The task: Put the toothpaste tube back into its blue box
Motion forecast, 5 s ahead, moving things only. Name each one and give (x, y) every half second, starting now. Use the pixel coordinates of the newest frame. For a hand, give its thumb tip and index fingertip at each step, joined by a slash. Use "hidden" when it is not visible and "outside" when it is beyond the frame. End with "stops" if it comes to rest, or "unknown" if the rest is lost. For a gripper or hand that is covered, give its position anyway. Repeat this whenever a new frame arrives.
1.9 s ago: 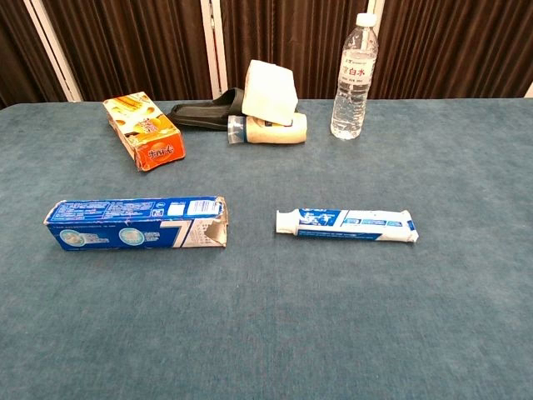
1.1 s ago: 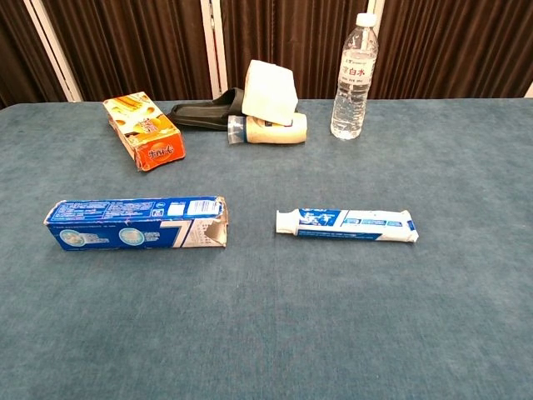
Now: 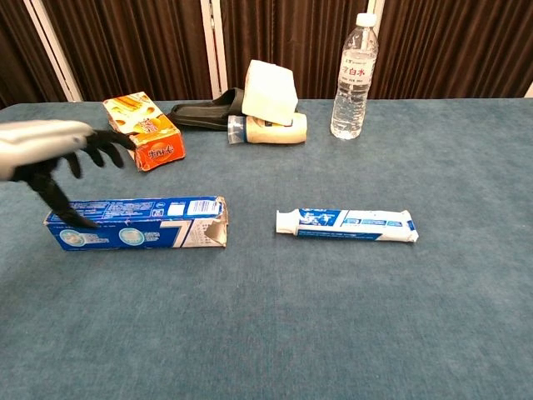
blue toothpaste box: (137, 223) (137, 227) (140, 227) (112, 157) (78, 108) (62, 102) (56, 99) (54, 100) (64, 117) (111, 135) (168, 131)
blue and white toothpaste tube: (346, 225) (346, 225) (346, 225) (346, 225) (346, 225) (346, 225) (346, 225) (346, 222) (354, 198) (408, 96) (441, 13)
left robot hand: (96, 227)/(135, 148) (143, 254)/(177, 193) (162, 243)/(177, 189) (135, 179)/(148, 118) (94, 130)/(102, 57) (82, 124)/(85, 49) (75, 121)/(77, 47) (73, 122)/(75, 49) (83, 138)/(86, 67) (127, 156)/(131, 88) (182, 152)/(181, 83)
right robot hand: outside outside outside outside (531, 183)/(505, 114) (443, 242)/(408, 173) (393, 240)/(368, 182) (381, 237)/(371, 205) (388, 201)/(381, 178) (454, 84)/(449, 63) outside

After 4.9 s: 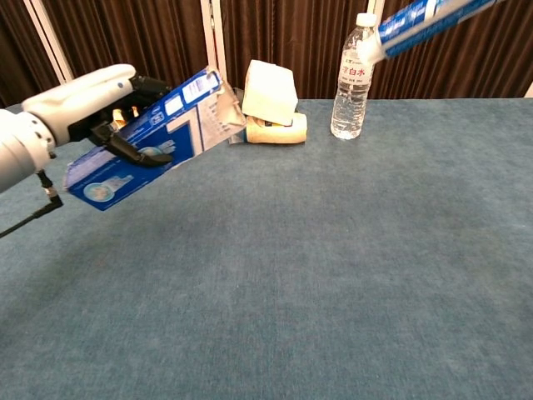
blue toothpaste box: (157, 138) (215, 100) (254, 82) (277, 84) (277, 84) (278, 80) (296, 80) (314, 75) (357, 68) (390, 47) (385, 24)
blue and white toothpaste tube: (441, 13) hidden hidden hidden hidden (336, 4) (357, 5) (377, 6) hidden hidden hidden
left robot hand: (172, 158)/(172, 92) (225, 125)/(215, 50) (265, 106)/(248, 28) (289, 111)/(275, 29) (290, 109)/(274, 26) (291, 104)/(275, 20) (307, 104)/(294, 18) (323, 99)/(315, 11) (368, 94)/(357, 4) (414, 63)/(396, 1) (420, 25)/(398, 0)

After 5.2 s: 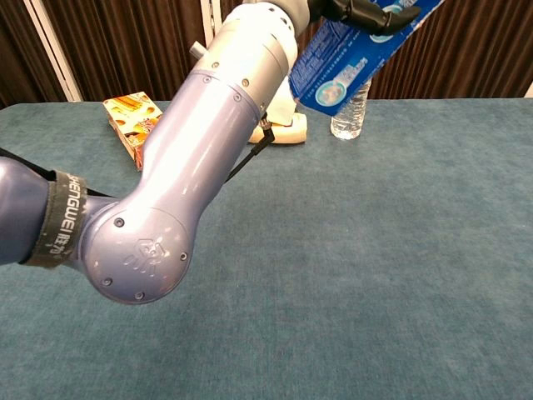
blue toothpaste box: (380, 15) (366, 10) (378, 19) (391, 7) (381, 2) (363, 3) (317, 3) (275, 7) (212, 82) (177, 160) (233, 210)
left robot hand: (419, 10)/(396, 0) (406, 6)/(383, 0) (415, 17)/(395, 0) (436, 0)/(408, 0) outside (416, 0)/(390, 0) outside (273, 0)/(237, 0) (217, 105)/(191, 35) (175, 186)/(164, 113) (173, 186)/(188, 98)

